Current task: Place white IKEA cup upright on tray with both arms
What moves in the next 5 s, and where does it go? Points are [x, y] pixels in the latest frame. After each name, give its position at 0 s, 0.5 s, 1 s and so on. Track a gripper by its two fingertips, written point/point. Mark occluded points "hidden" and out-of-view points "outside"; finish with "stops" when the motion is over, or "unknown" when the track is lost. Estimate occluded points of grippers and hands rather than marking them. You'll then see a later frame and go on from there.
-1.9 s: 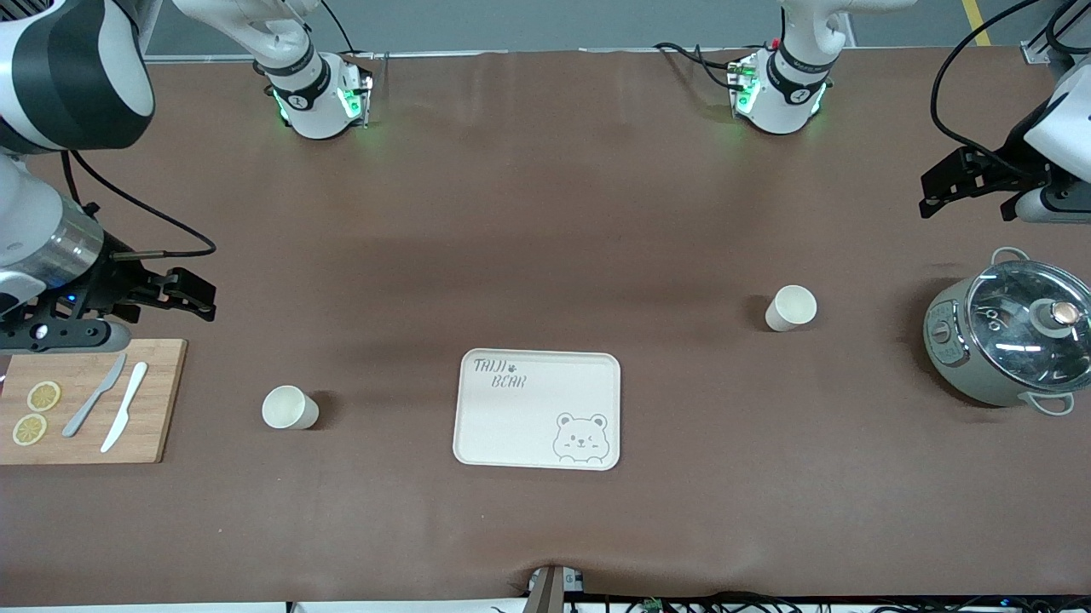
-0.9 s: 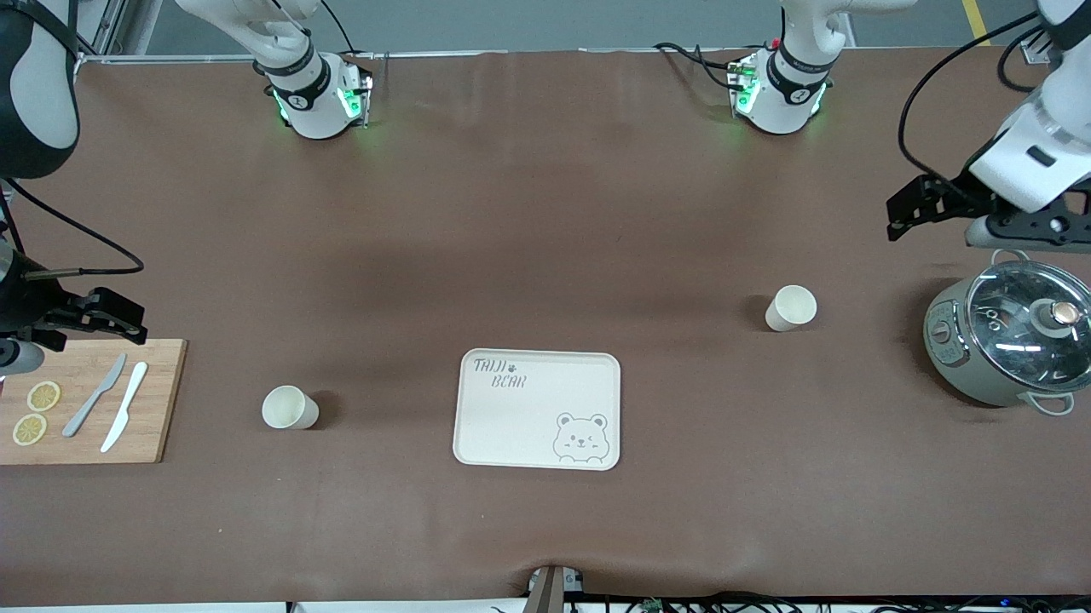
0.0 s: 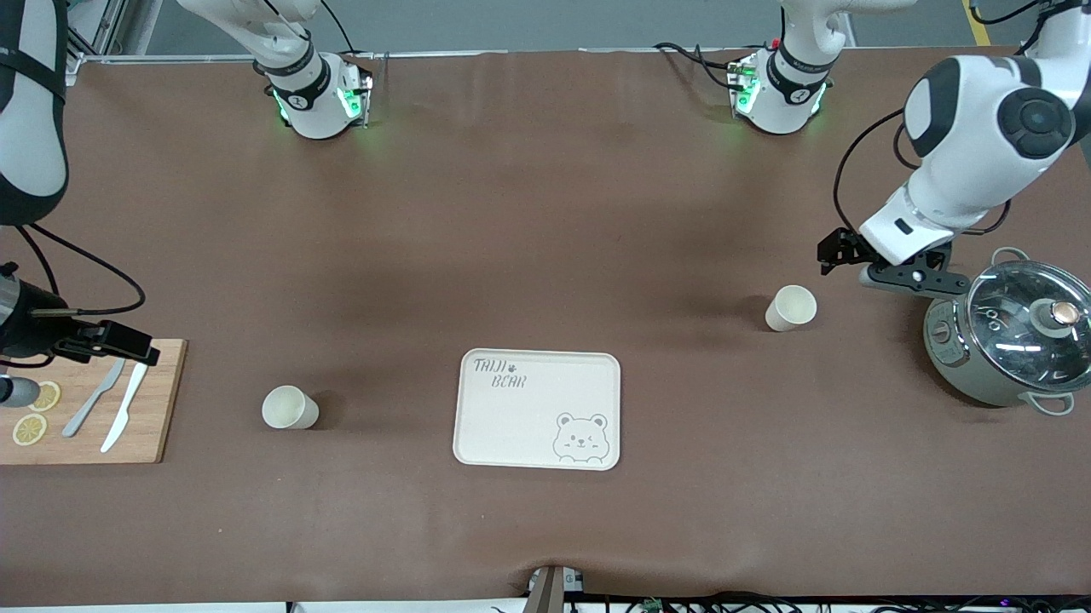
white cup: [791, 308] [791, 308] [791, 308] [791, 308] [791, 308] [792, 308] [796, 310] [794, 310] [784, 313] [784, 320] [744, 333]
robot's left gripper: [825, 271]/[881, 280] [807, 279]/[858, 289] [801, 294]/[849, 304] [796, 304]/[842, 314] [795, 309]/[840, 319] [805, 312]/[835, 319] [819, 317]/[825, 318] [818, 317]/[824, 318] [801, 321]/[803, 321] [802, 327]/[804, 328] [788, 332]/[791, 332]
robot's right gripper: [93, 357]/[155, 359] [122, 365]/[181, 367] [123, 365]/[182, 367] [136, 373]/[194, 375] [154, 378]/[210, 379] [177, 385]/[230, 386] [190, 392]/[241, 393] [191, 399]/[242, 400] [205, 408]/[254, 408] [219, 412]/[265, 412] [227, 414]/[273, 415]

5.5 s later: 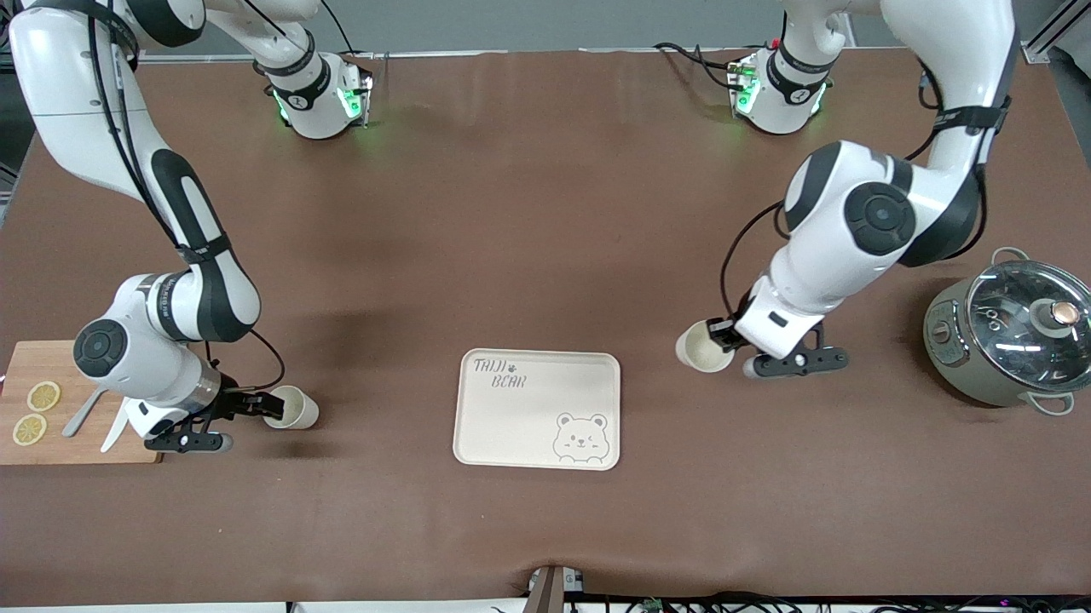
white cup: [704, 346] [656, 366] [622, 385] [601, 395] [596, 384] [590, 374] [586, 366] stops
white cup: [290, 407] [290, 407] [290, 407] [290, 407] [290, 406] [290, 404] [288, 404] [279, 399] [294, 396] [328, 393] [350, 392]
robot's left gripper: [726, 347]/[729, 347] [675, 366]/[678, 365] [636, 384]/[638, 383] [614, 394]/[616, 393] [607, 389]/[609, 388] [605, 375]/[607, 374] [600, 363]/[602, 362] [600, 363]/[603, 362] [600, 363]/[603, 362] [589, 366]/[615, 357] [588, 367]/[615, 358]
robot's right gripper: [233, 415]/[278, 415] [241, 412]/[285, 412] [244, 410]/[288, 410] [265, 411]/[295, 410] [274, 411]/[287, 410] [280, 410]/[281, 410] [276, 409]/[277, 409] [265, 405]/[267, 405] [281, 397]/[283, 398] [322, 392]/[324, 393] [339, 390]/[341, 390]

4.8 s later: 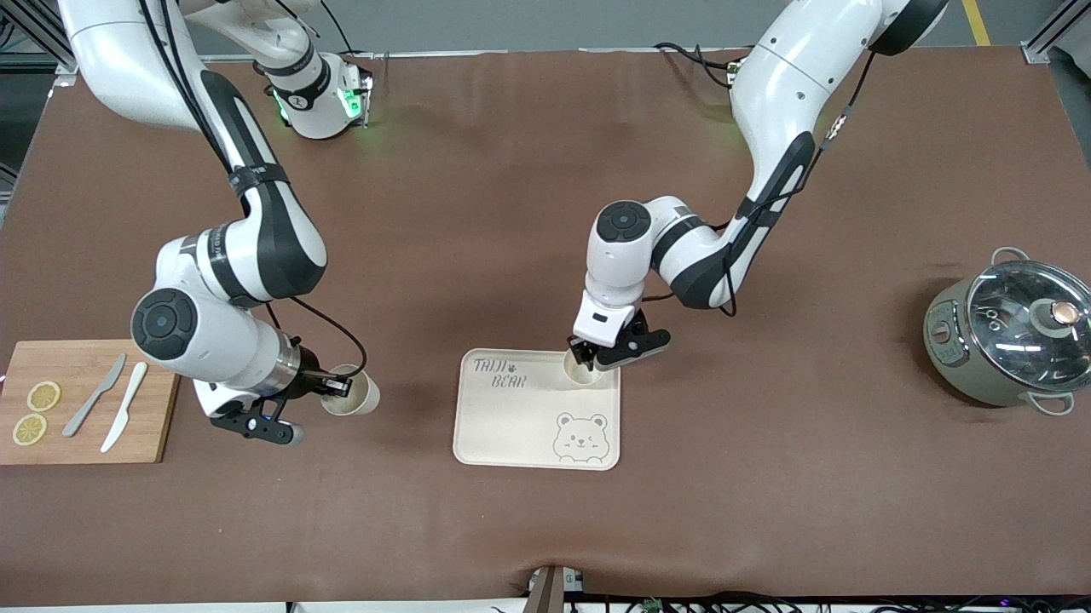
white cup: [349, 392] [351, 392] [393, 385] [434, 378] [465, 381] [488, 393] [498, 399] [502, 402] stops
robot's left gripper: [588, 367]/[615, 357] [589, 368]/[617, 358] [594, 353]/[625, 339] [622, 372]/[669, 350] [706, 390]/[758, 372] [803, 394]/[860, 380] [837, 366]/[899, 355] [859, 305]/[924, 297] [886, 252]/[953, 248] [909, 215]/[979, 215] [939, 232]/[1009, 231]
robot's right gripper: [338, 390]/[340, 390] [340, 389]/[342, 390] [353, 386]/[355, 386] [418, 370]/[420, 371] [466, 377]/[467, 378] [475, 392]/[477, 393] [487, 399]/[488, 400] [490, 403]/[491, 404] [493, 404]/[494, 405] [494, 405]/[495, 406] [486, 402]/[502, 409]

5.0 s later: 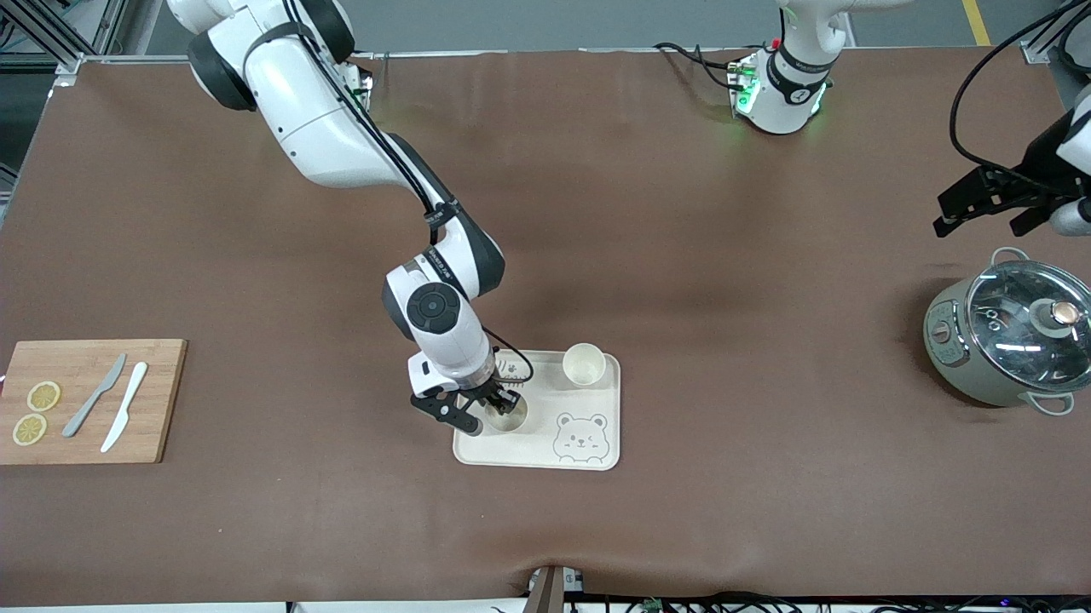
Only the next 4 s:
robot's left gripper: [939, 232]/[1009, 231] [950, 249]/[1022, 249] [956, 254]/[1030, 255] [951, 239]/[1026, 246] [944, 235]/[1019, 242] stops
robot's right gripper: [486, 402]/[502, 409] [472, 398]/[510, 414] [465, 396]/[507, 415] [443, 373]/[491, 391] [359, 329]/[416, 342] [228, 283]/[295, 289] [74, 266]/[147, 266] [9, 264]/[83, 265] [18, 266]/[91, 267]

